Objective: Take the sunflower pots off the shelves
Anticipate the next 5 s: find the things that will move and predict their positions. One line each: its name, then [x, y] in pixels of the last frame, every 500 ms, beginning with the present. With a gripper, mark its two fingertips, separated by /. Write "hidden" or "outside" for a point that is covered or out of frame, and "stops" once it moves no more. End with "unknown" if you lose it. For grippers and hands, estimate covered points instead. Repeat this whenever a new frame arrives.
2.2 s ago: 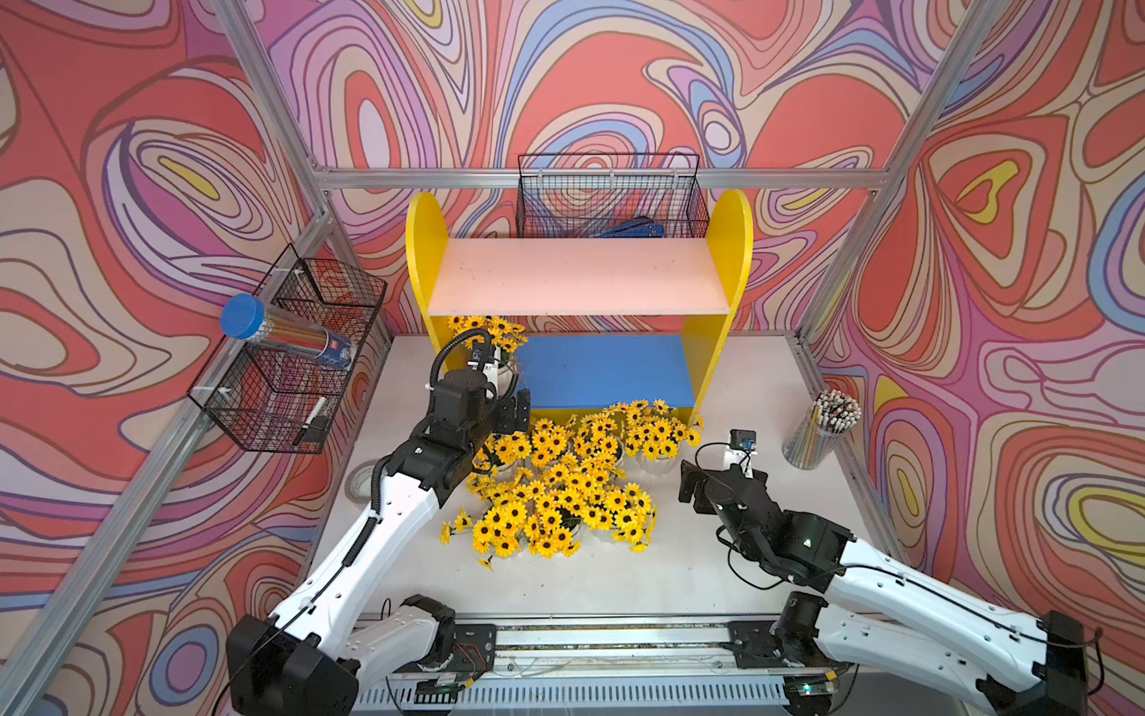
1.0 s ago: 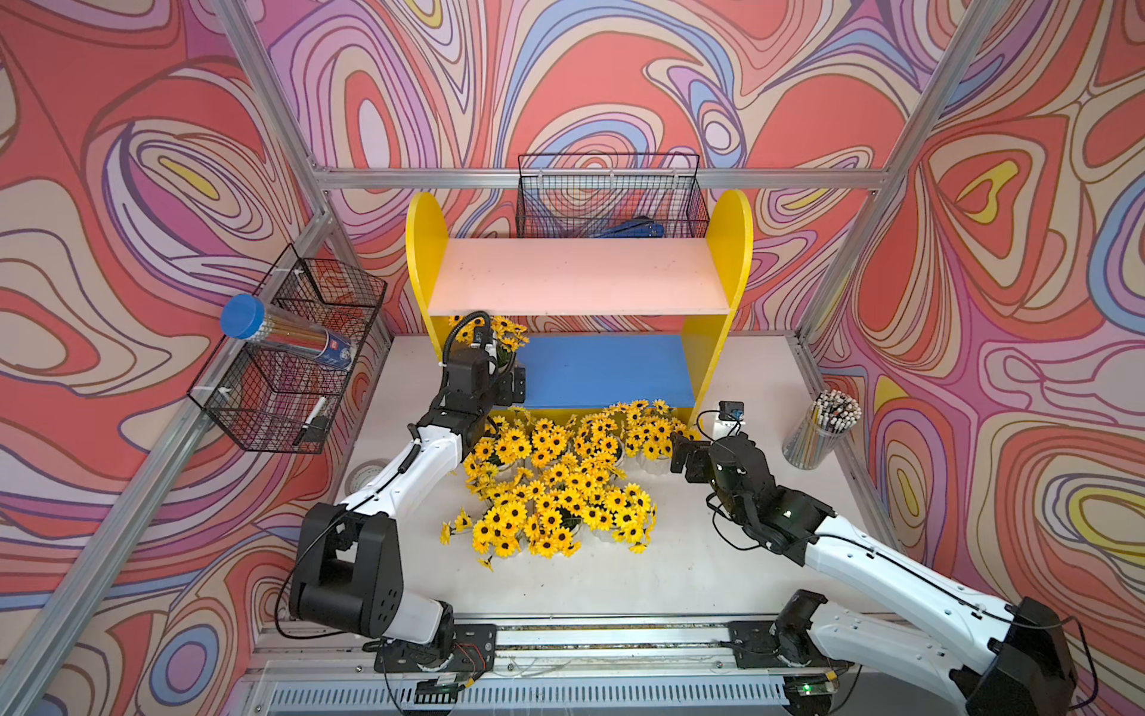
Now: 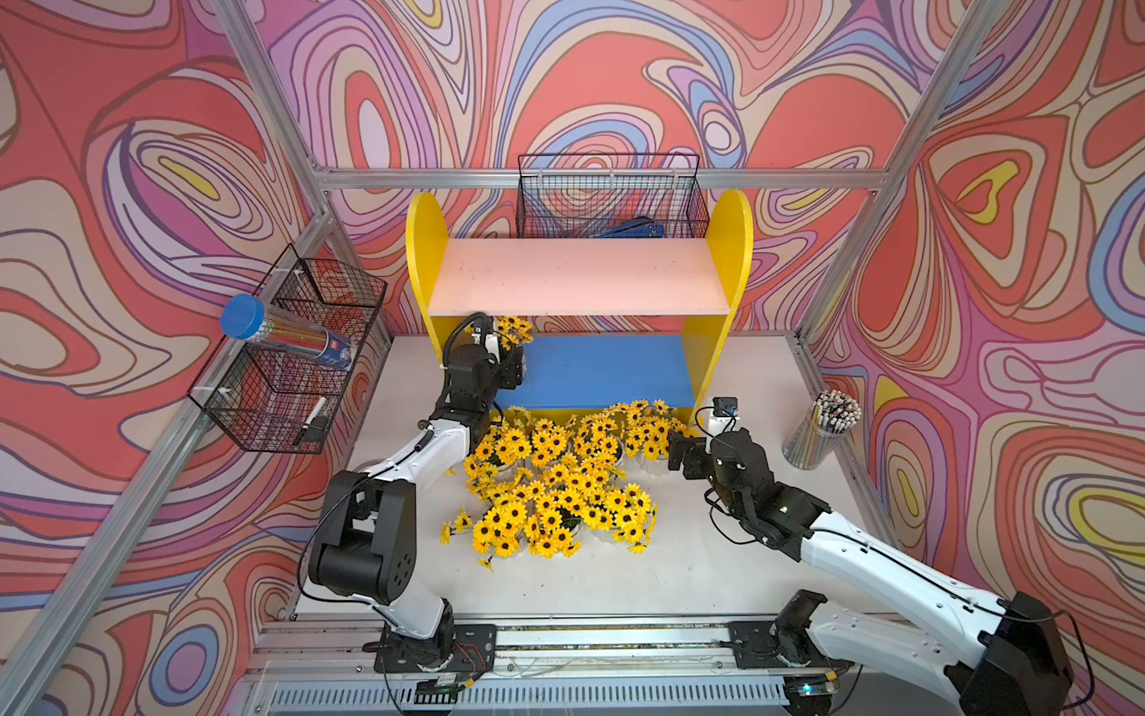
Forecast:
sunflower pot: [499, 344] [501, 345] [513, 351] [528, 357] [551, 360] [601, 372] [671, 428] [696, 480] [689, 484] [682, 488] [676, 490]
robot's left gripper: [485, 347]/[519, 349] [485, 346]/[521, 349] [488, 357]/[525, 362] [512, 366]/[548, 375] [536, 361]/[572, 374] [582, 368]/[619, 389] [658, 423]/[692, 459] [680, 477]/[710, 514] [675, 486]/[707, 517] [658, 483]/[692, 508] [652, 481]/[695, 507]
robot's right gripper: [670, 432]/[717, 430] [671, 430]/[718, 428] [672, 428]/[719, 425] [666, 429]/[711, 422] [671, 429]/[716, 422] [690, 428]/[738, 429] [747, 425]/[798, 443] [774, 422]/[824, 447] [779, 423]/[830, 449] [772, 424]/[823, 447] [764, 424]/[815, 444]

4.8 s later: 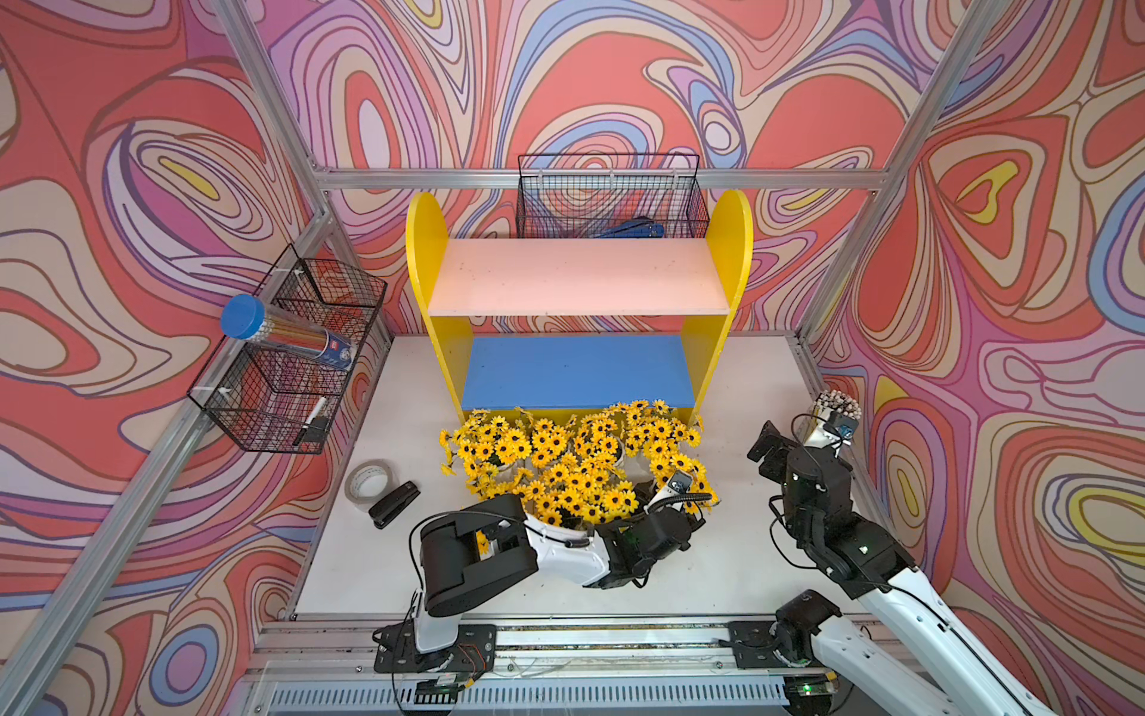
sunflower pot: [556, 517] [556, 517] [556, 517] hidden [556, 517] [556, 517] [556, 511] [556, 498] [560, 489] stops
sunflower pot: hidden hidden [492, 526] hidden hidden hidden [492, 526] [492, 526] [492, 519] [491, 509] [490, 503]
robot's left gripper: [655, 483]/[691, 506] [652, 480]/[696, 508] [652, 460]/[702, 493] [559, 475]/[562, 476] [510, 484]/[513, 484] [522, 502]/[524, 503] [509, 494]/[512, 495] [500, 481]/[502, 482] [496, 477]/[498, 477] [495, 475]/[498, 476] [501, 462]/[504, 462]
robot's right gripper: [768, 424]/[819, 446] [758, 422]/[809, 441] [755, 422]/[806, 440] [727, 455]/[728, 455] [604, 542]/[605, 542] [566, 580]/[566, 579] [562, 546]/[563, 546] [555, 550]/[555, 550] [510, 560]/[510, 559] [508, 526]/[508, 526] [516, 553]/[516, 552]

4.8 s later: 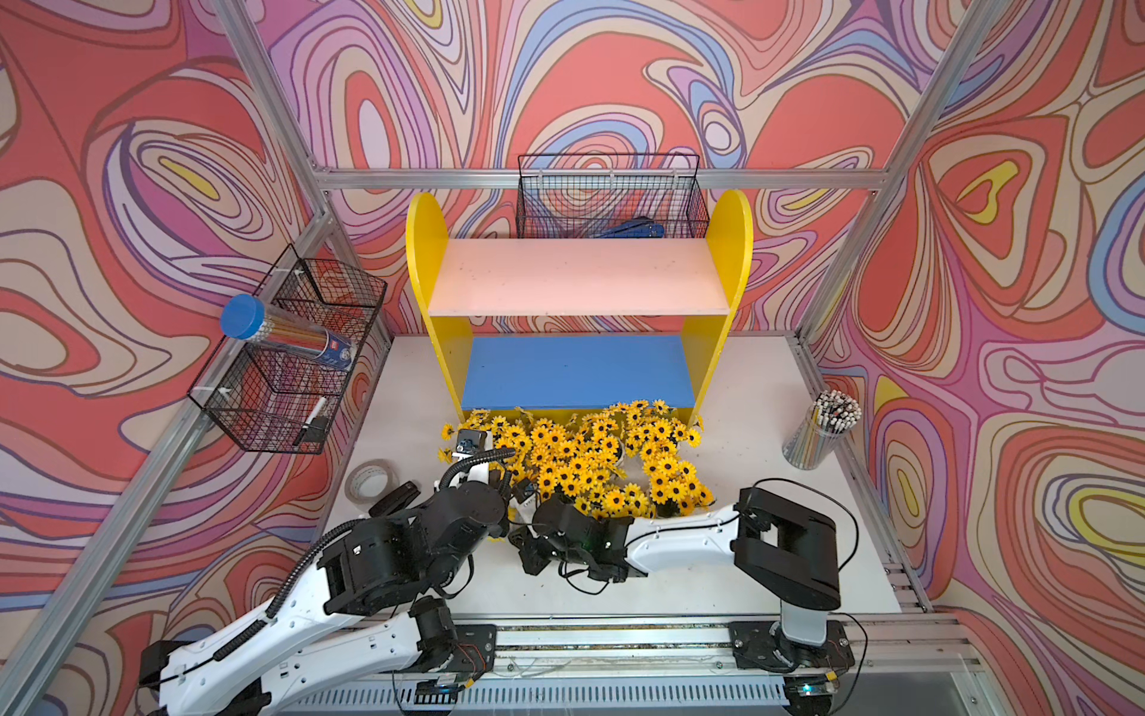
robot's left gripper: [498, 472]/[500, 473] [502, 460]/[505, 461] [510, 459]/[513, 460] [509, 441]/[514, 442] [510, 407]/[566, 441] [432, 394]/[488, 397] [391, 421]/[443, 408] [411, 456]/[455, 442] [419, 459]/[462, 448] [431, 446]/[473, 441] [438, 436]/[480, 434]
robot's right gripper: [509, 538]/[510, 538] [573, 566]/[573, 566] [606, 528]/[607, 528] [589, 532]/[600, 522] [599, 444]/[648, 415] [730, 365]/[788, 369] [756, 380]/[809, 389] [729, 395]/[776, 397] [720, 412]/[764, 413] stops

